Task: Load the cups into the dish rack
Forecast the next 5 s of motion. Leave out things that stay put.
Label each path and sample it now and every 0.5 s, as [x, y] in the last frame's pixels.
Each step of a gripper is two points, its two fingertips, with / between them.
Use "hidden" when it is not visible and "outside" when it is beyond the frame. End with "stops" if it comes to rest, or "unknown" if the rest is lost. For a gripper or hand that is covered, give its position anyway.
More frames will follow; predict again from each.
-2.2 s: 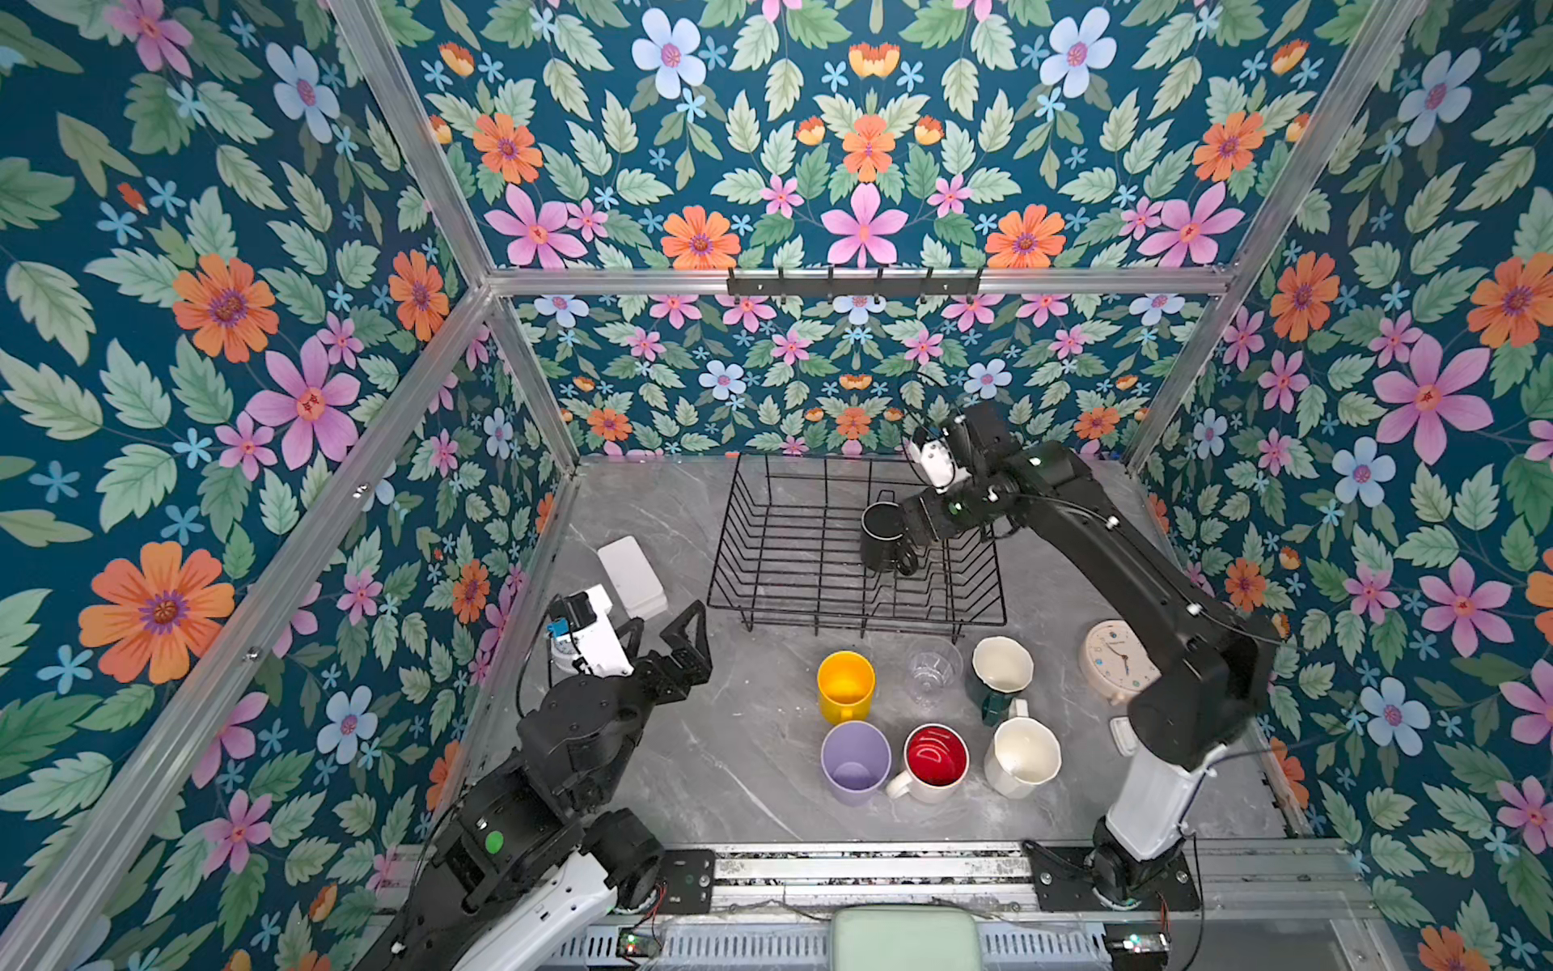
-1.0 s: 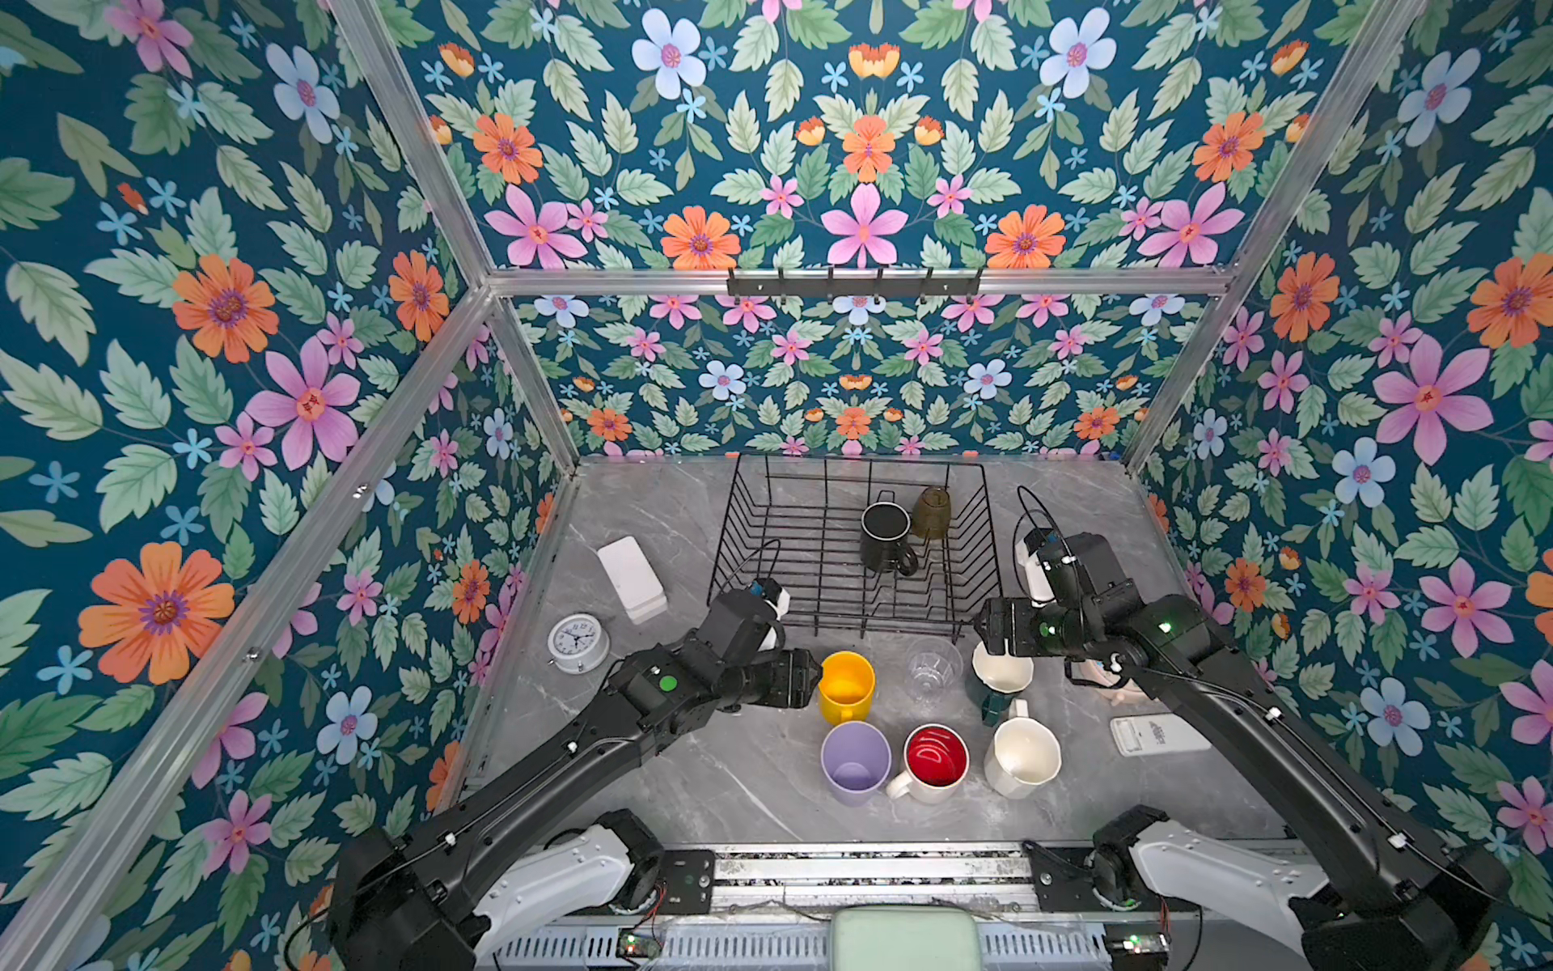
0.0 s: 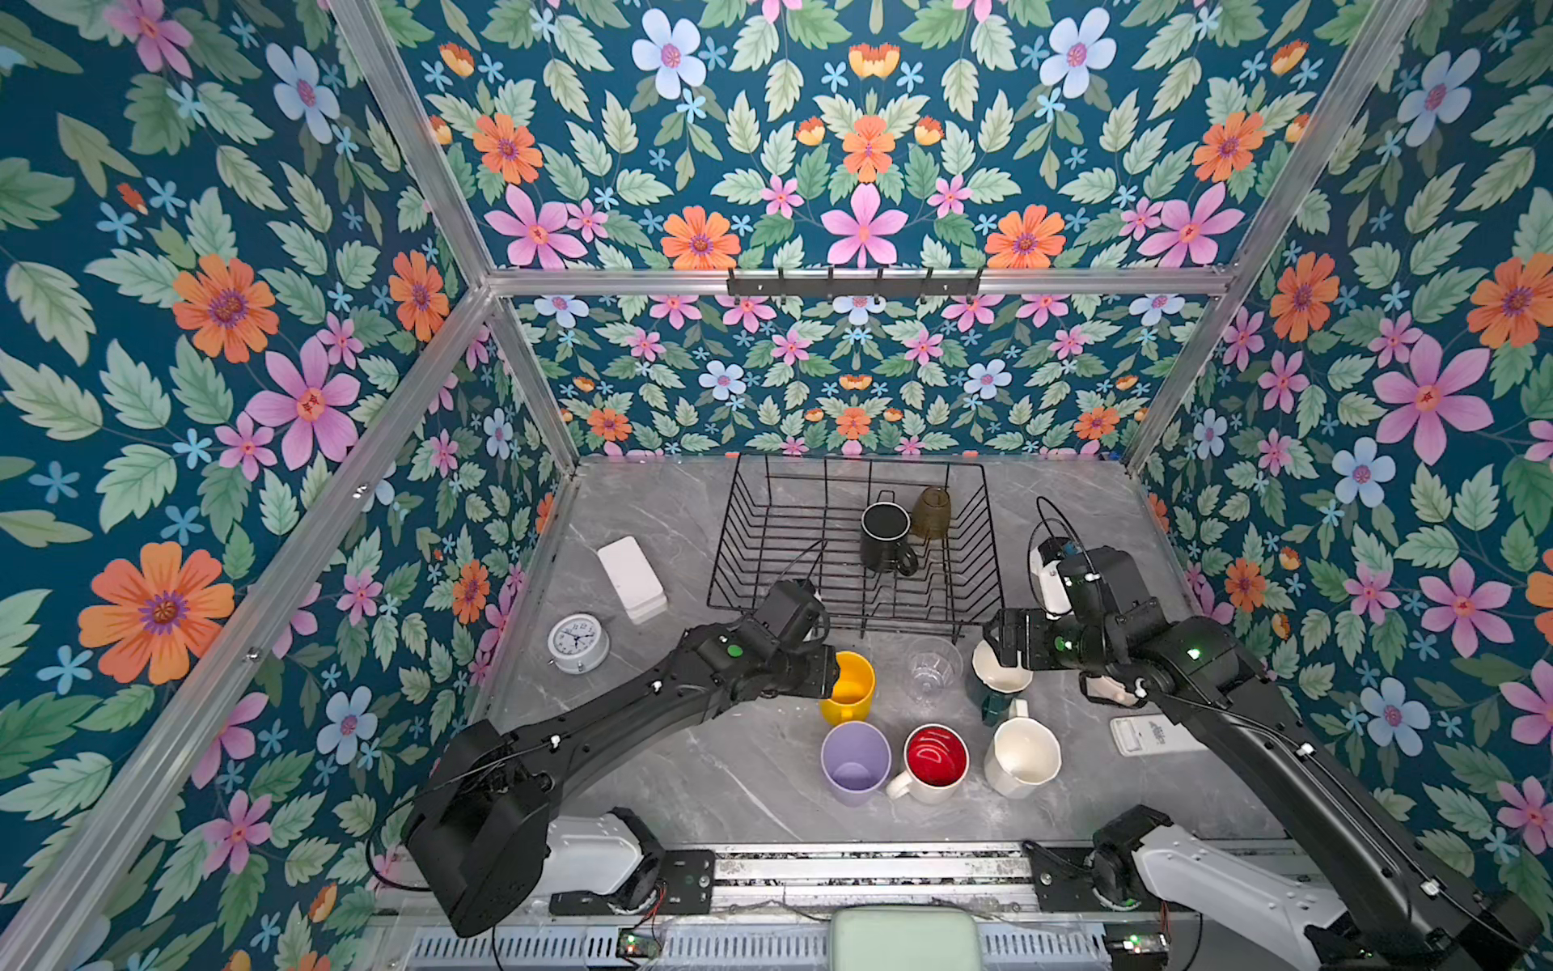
yellow mug: [844, 687] [844, 687] [845, 686] [847, 685] [849, 668] [844, 636] [898, 643] [912, 646] [916, 641] [929, 643] [934, 646]
robot's left gripper: [807, 671]/[838, 674] [807, 672]/[833, 674] [815, 672]/[830, 674] [818, 678]/[820, 678] [817, 660]/[820, 660] [812, 626]/[814, 627] [865, 622]/[866, 623] [880, 623]/[881, 625] [888, 621]/[889, 622] [902, 619]/[903, 620] [910, 620]/[911, 621]
robot's right gripper: [985, 633]/[1044, 632] [986, 636]/[1044, 635] [985, 638]/[1042, 636] [982, 633]/[1039, 630] [982, 628]/[1038, 625] [969, 620]/[1019, 616] [943, 628]/[968, 617] [932, 639]/[947, 629] [926, 633]/[933, 628] [922, 638]/[923, 631] [919, 642]/[917, 634]

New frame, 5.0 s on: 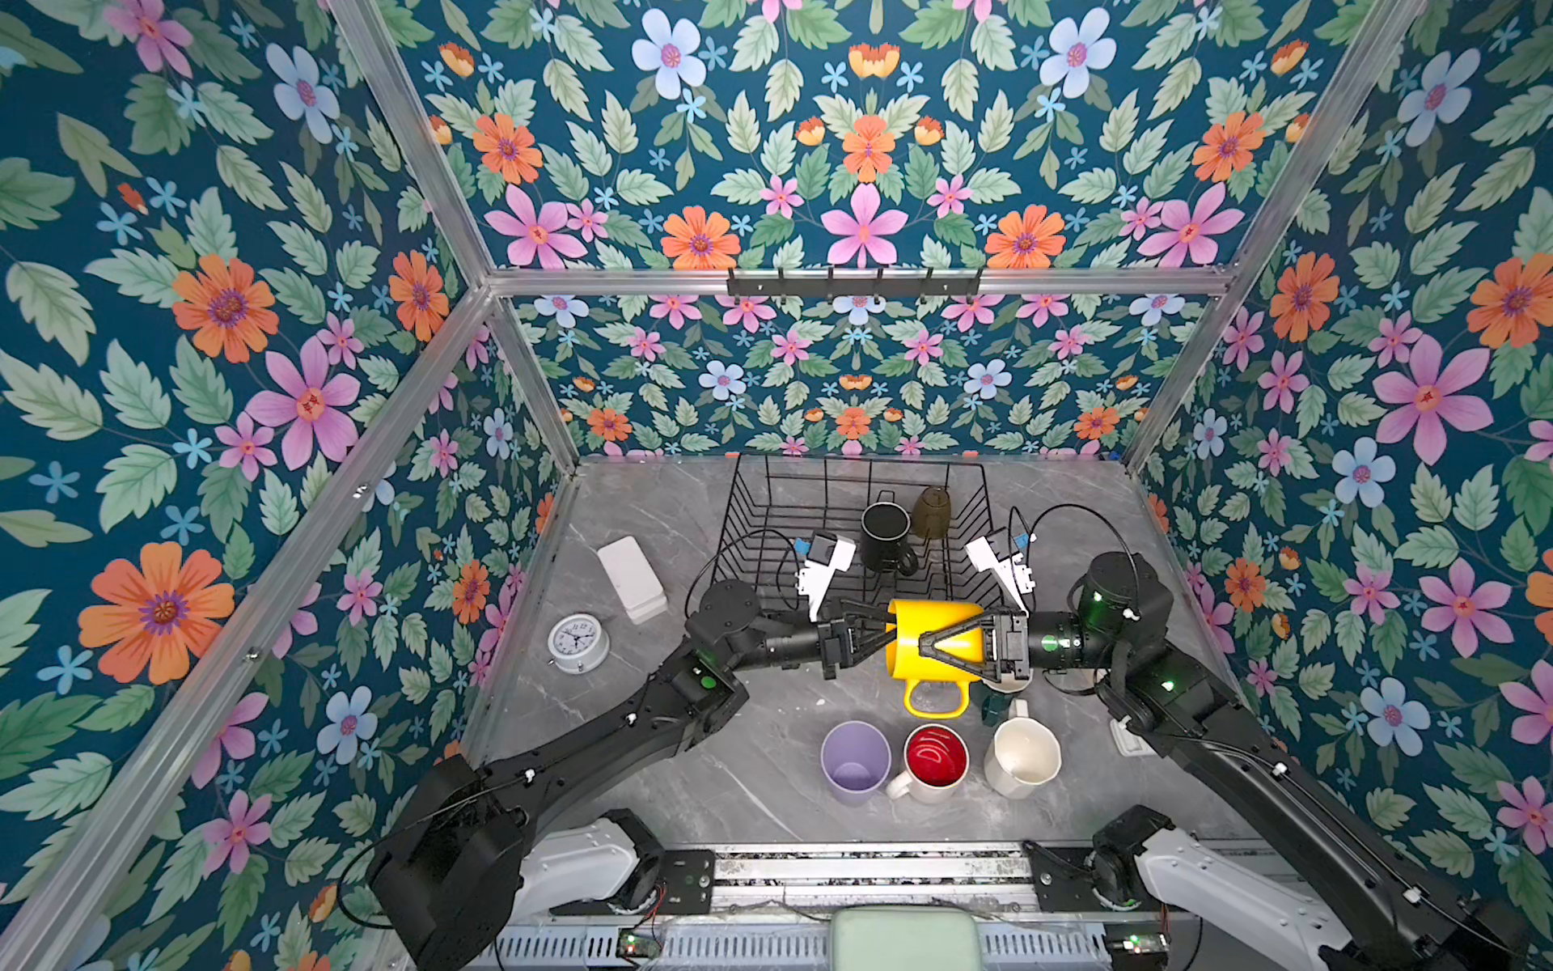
yellow mug: [934, 646] [939, 641] [937, 637] [939, 622] [953, 601] [970, 578] [988, 556] [977, 551] [966, 547] [957, 551] [952, 555]
robot's left gripper: [910, 620]/[911, 621] [915, 614]/[916, 615] [916, 608]/[916, 609] [901, 590]/[904, 594] [866, 563]/[876, 580] [770, 545]/[806, 551] [710, 572]/[763, 568] [685, 591]/[740, 584] [669, 604]/[725, 594] stops
robot's right gripper: [919, 642]/[917, 634] [920, 638]/[917, 630] [920, 634]/[917, 627] [920, 618]/[922, 614] [943, 584]/[955, 591] [957, 565]/[992, 570] [967, 554]/[1015, 550] [955, 540]/[1003, 533] [944, 539]/[989, 530] [932, 544]/[975, 534] [929, 553]/[971, 542]

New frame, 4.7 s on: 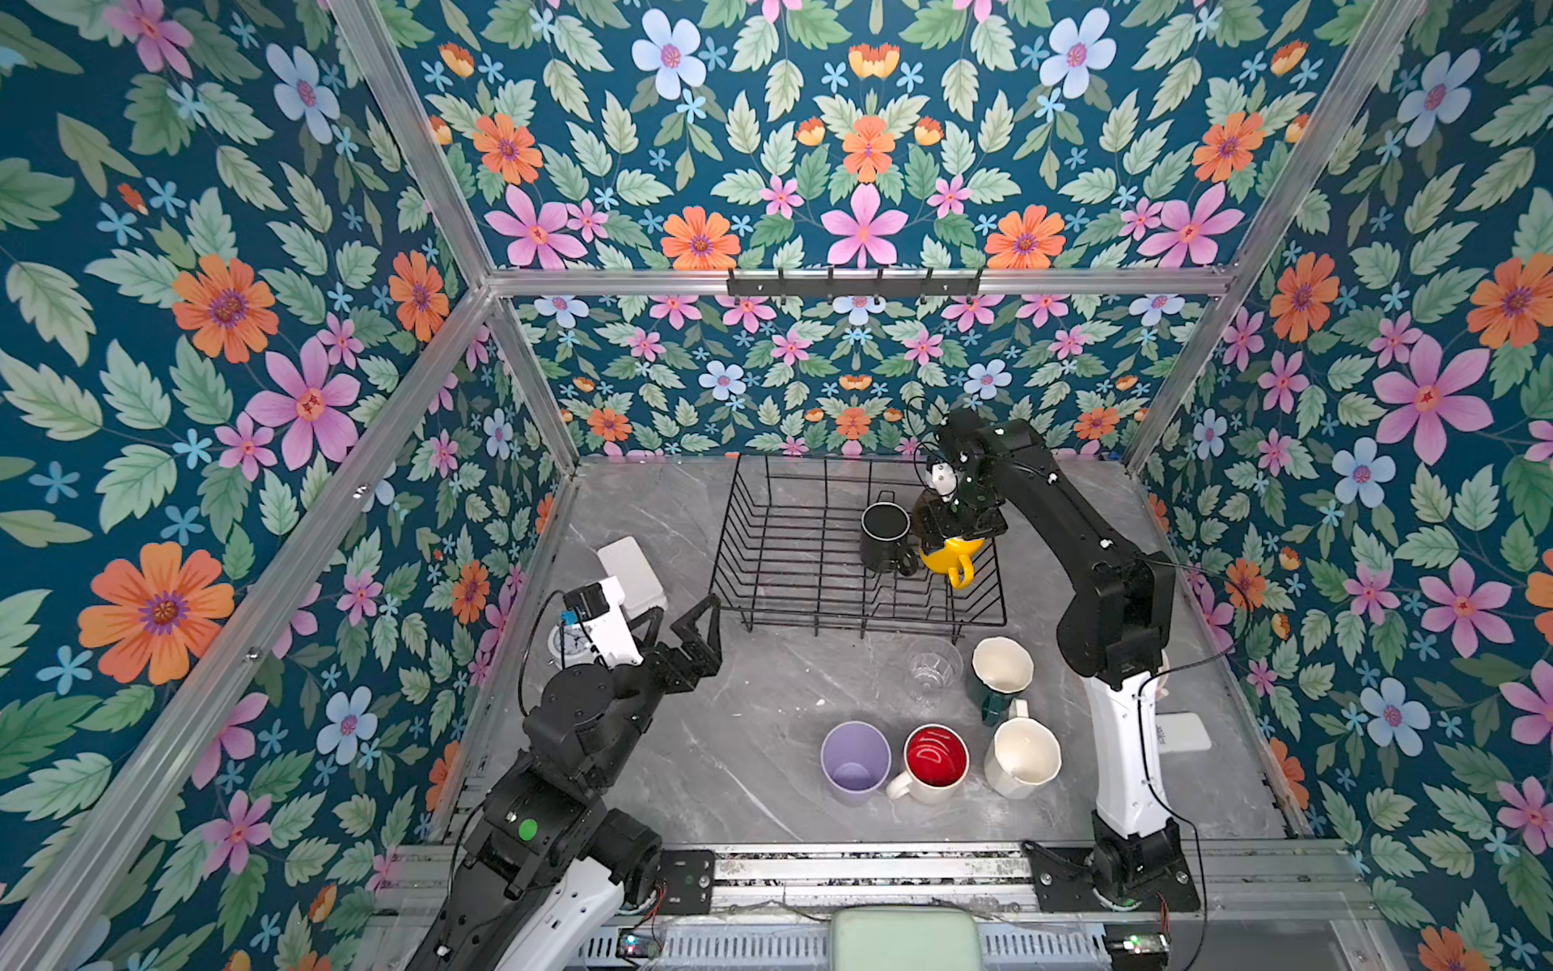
robot's left gripper: [662, 609]/[719, 599] [661, 613]/[718, 602] [658, 614]/[715, 603] [657, 614]/[714, 603] [656, 615]/[713, 603] [653, 618]/[709, 607] [650, 621]/[706, 609] [654, 621]/[710, 609] [685, 620]/[733, 611] [761, 673]/[798, 675] [792, 724]/[832, 736]
robot's right gripper: [929, 548]/[972, 538] [929, 554]/[971, 542] [927, 558]/[968, 544] [926, 560]/[967, 546] [926, 561]/[967, 547] [925, 560]/[970, 543] [932, 540]/[980, 524] [950, 571]/[1000, 557] [968, 628]/[1021, 618] stops

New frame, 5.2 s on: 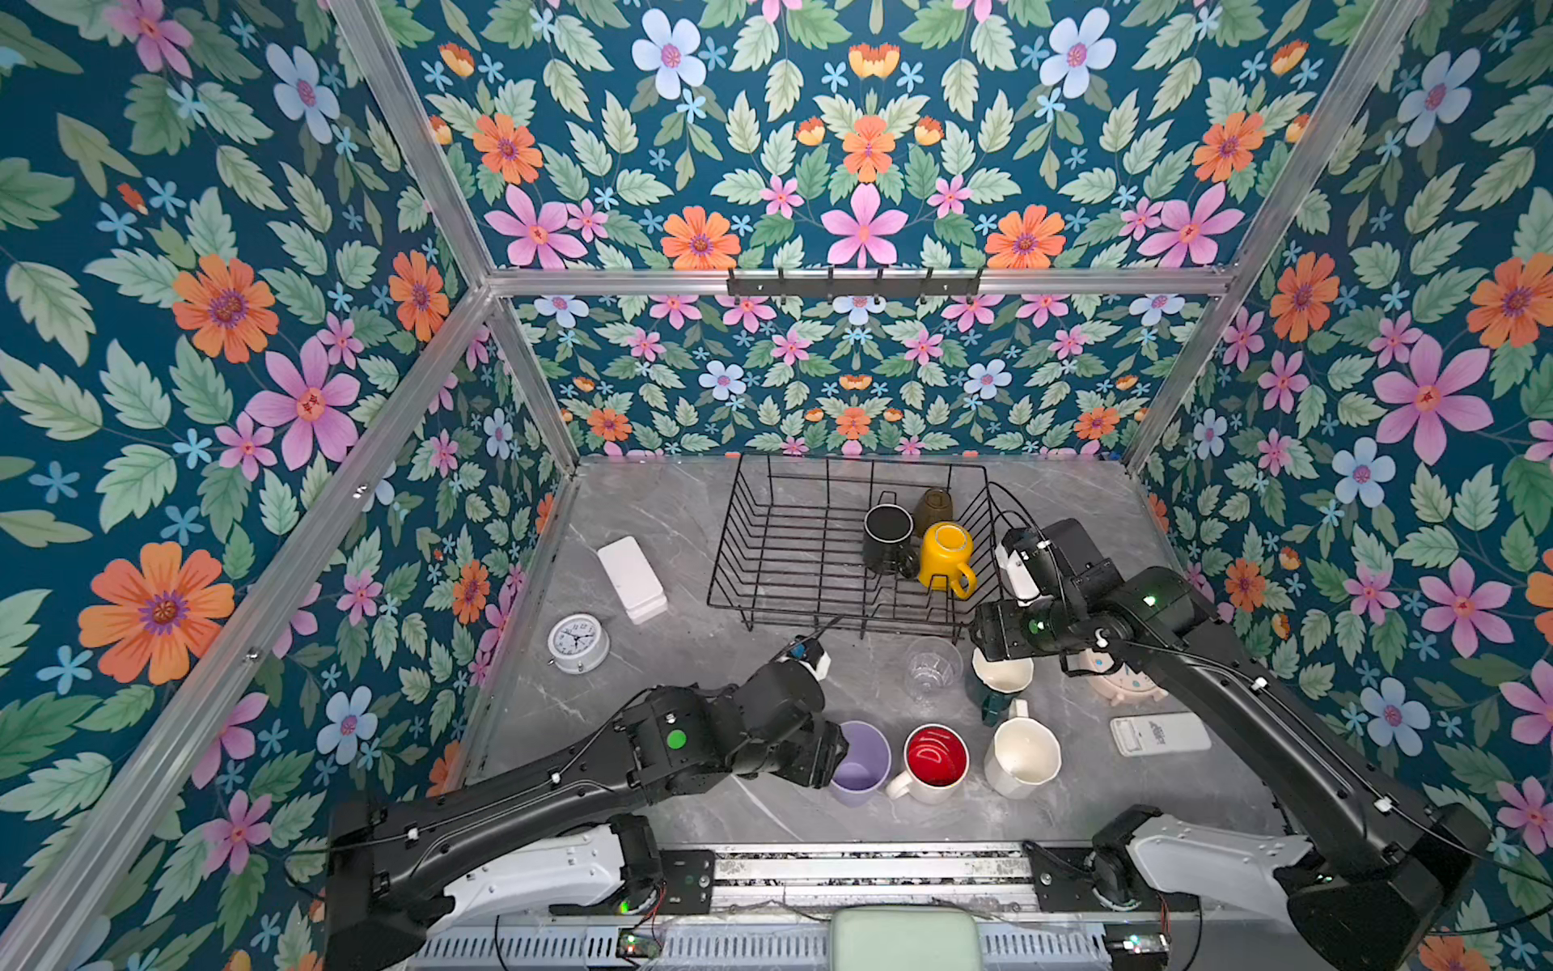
lavender plastic cup: [854, 760] [854, 760] [854, 760] [840, 764] [846, 715] [862, 665] [880, 650] [889, 641] stops
robot's left gripper: [804, 735]/[846, 751] [810, 743]/[850, 761] [815, 751]/[836, 760] [816, 753]/[818, 754] [807, 699]/[810, 700] [819, 644]/[821, 645] [843, 637]/[844, 637] [851, 628]/[852, 629] stops
robot's right gripper: [973, 637]/[1026, 630] [979, 643]/[1033, 637] [977, 645]/[1030, 638] [972, 645]/[1024, 639] [949, 628]/[995, 623] [934, 616]/[966, 617] [940, 616]/[957, 618] [934, 628]/[941, 629] [914, 643]/[918, 642] [900, 629]/[904, 629] [885, 633]/[888, 632]

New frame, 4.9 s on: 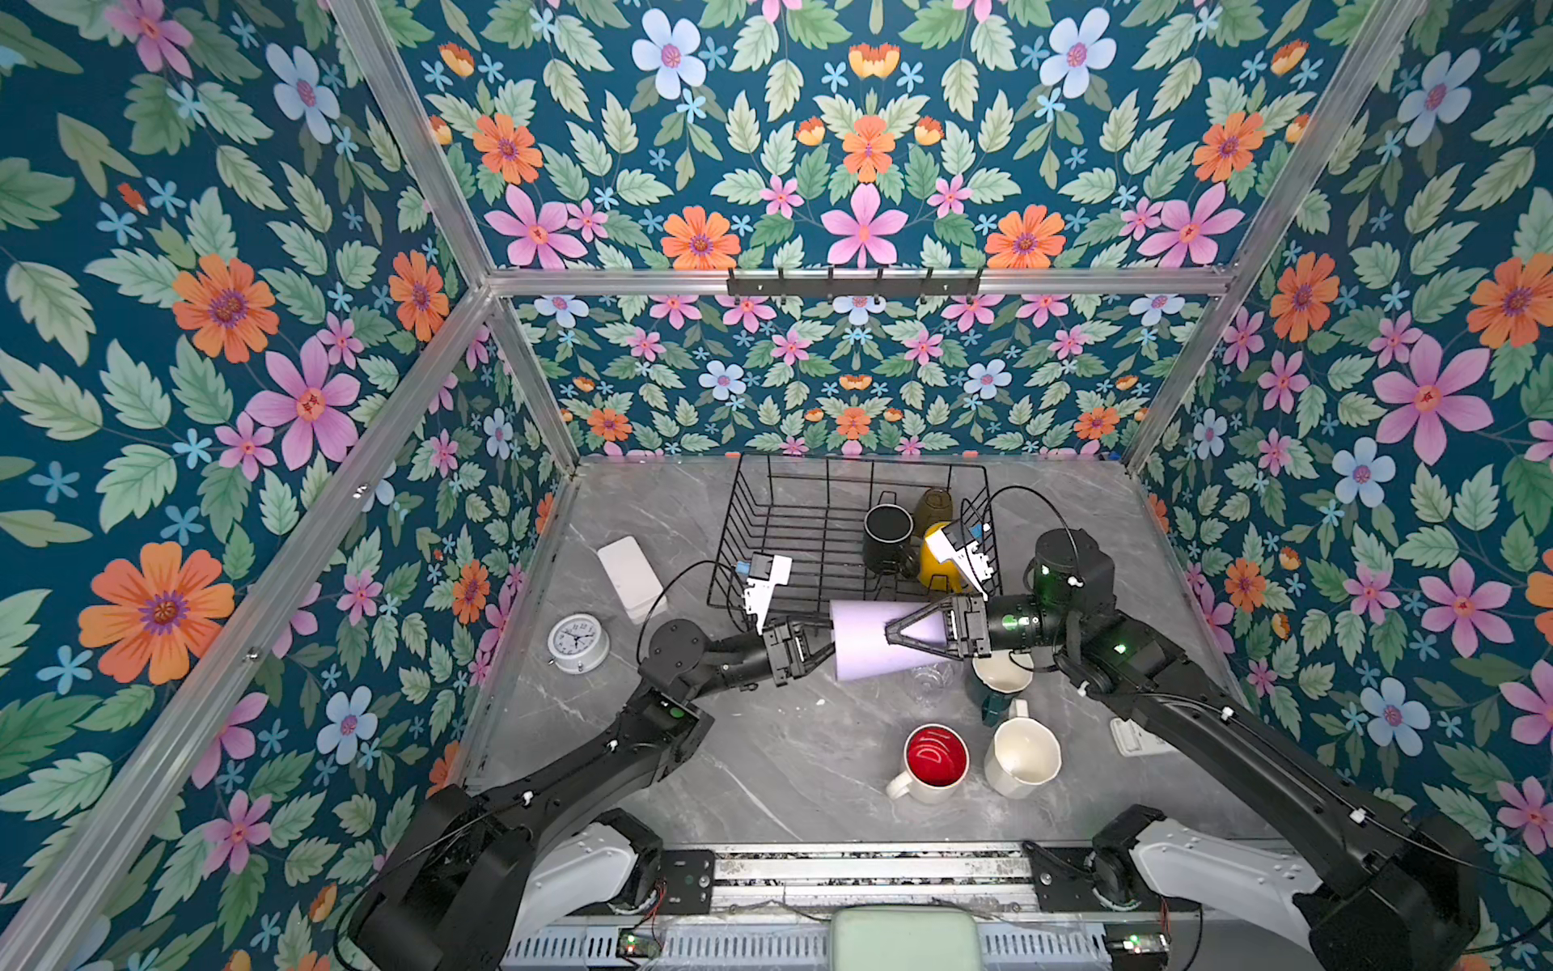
lavender plastic cup: [890, 636] [888, 638] [888, 638] [888, 638] [887, 637] [912, 613] [954, 574] [939, 559] [915, 558] [900, 567] [891, 577]
robot's left gripper: [855, 626]/[855, 627] [855, 627]/[855, 627] [856, 623]/[856, 623] [856, 621]/[856, 622] [853, 619]/[853, 620] [848, 610]/[848, 617] [786, 584]/[812, 592] [716, 602]/[763, 598] [690, 607]/[741, 600] stops
robot's right gripper: [888, 631]/[891, 631] [881, 633]/[884, 631] [884, 637]/[887, 635] [887, 638]/[888, 635] [887, 632]/[889, 631] [905, 611]/[913, 614] [957, 569]/[979, 576] [941, 556]/[979, 555] [905, 553]/[945, 544] [888, 562]/[926, 550] [879, 578]/[916, 564]

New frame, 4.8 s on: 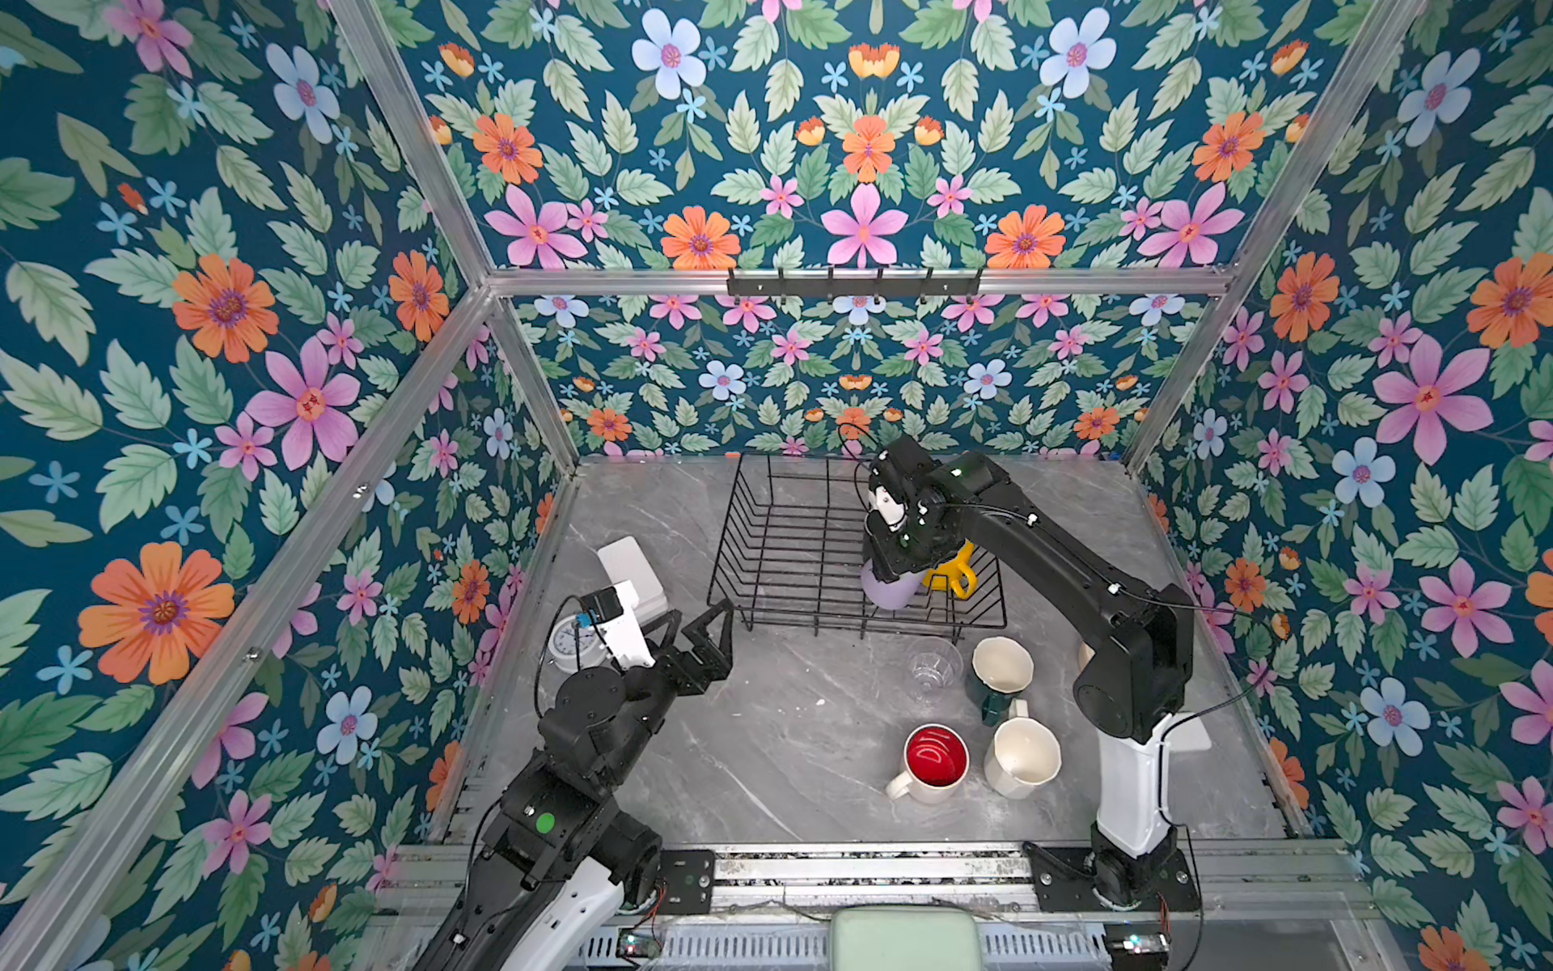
robot's right gripper: [881, 573]/[918, 559] [877, 586]/[913, 570] [874, 593]/[909, 578] [872, 595]/[908, 579] [865, 597]/[909, 579] [902, 589]/[950, 574] [1014, 677]/[1063, 674] [1052, 747]/[1089, 751] [1046, 756]/[1071, 761] [1045, 760]/[1059, 763] [1049, 762]/[1053, 763]

